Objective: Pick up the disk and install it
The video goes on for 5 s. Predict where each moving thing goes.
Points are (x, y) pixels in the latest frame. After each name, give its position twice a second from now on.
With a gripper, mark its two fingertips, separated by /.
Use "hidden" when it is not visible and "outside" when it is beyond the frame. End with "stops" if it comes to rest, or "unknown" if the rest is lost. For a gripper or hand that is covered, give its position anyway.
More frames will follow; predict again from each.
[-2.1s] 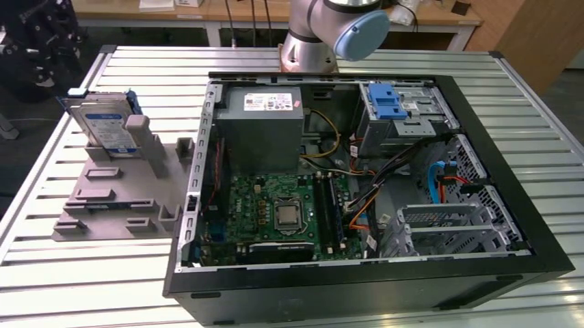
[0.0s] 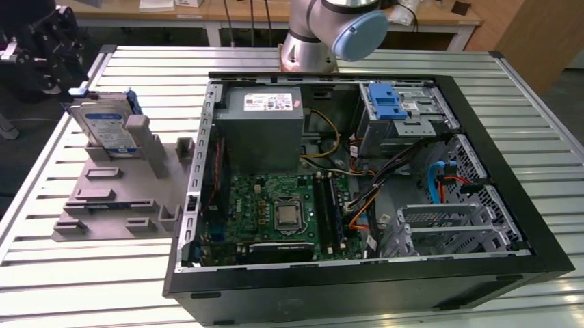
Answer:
robot gripper: (64, 103)/(76, 84) (64, 104)/(77, 85) (66, 106)/(78, 87) (68, 108)/(79, 89) (69, 110)/(81, 91) (71, 112)/(82, 92) (73, 113)/(84, 95) (75, 115)/(85, 97) (77, 117)/(86, 100) (78, 118)/(87, 102) (80, 118)/(86, 105)

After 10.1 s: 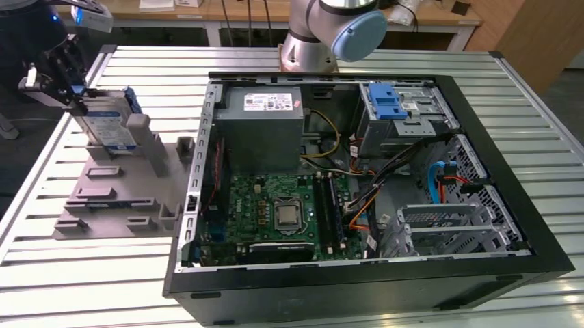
hard drive in blue caddy: (109, 119) (109, 119) (108, 118) (108, 117) (107, 115) (106, 113) (105, 112) (105, 111) stops
robot gripper: (78, 114)/(82, 108) (78, 113)/(82, 107) (78, 112)/(81, 106) (77, 110)/(80, 104) (75, 109)/(79, 102) (74, 107)/(78, 101) (73, 105)/(77, 99) (72, 104)/(75, 97) (70, 102)/(74, 96) (69, 100)/(73, 94) (67, 98)/(71, 92)

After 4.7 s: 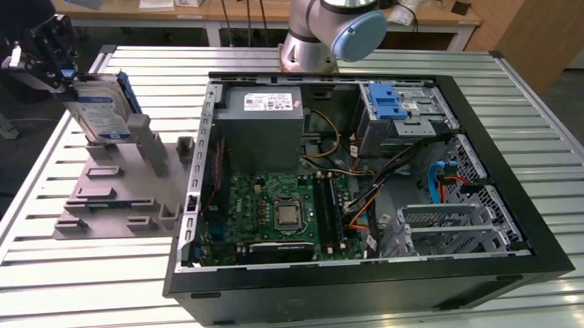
hard drive in blue caddy: (103, 108) (103, 106) (102, 105) (102, 105) (102, 104) (101, 102) (100, 100) (99, 98) (97, 96) stops
robot gripper: (68, 99)/(72, 93) (67, 97)/(70, 91) (66, 96)/(69, 89) (66, 96)/(69, 89) (65, 95)/(68, 88) (63, 93)/(67, 87) (62, 91)/(65, 84) (60, 88)/(64, 82) (58, 86)/(62, 80) stops

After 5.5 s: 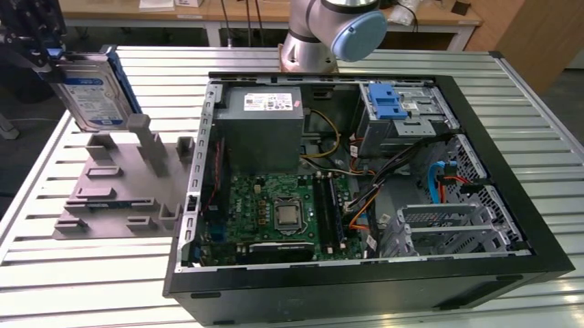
robot gripper: (55, 81)/(58, 75) (54, 79)/(57, 73) (53, 78)/(56, 71) (52, 76)/(56, 70) (52, 76)/(56, 69) (51, 75)/(55, 69) (51, 74)/(54, 68) (50, 73)/(54, 67) stops

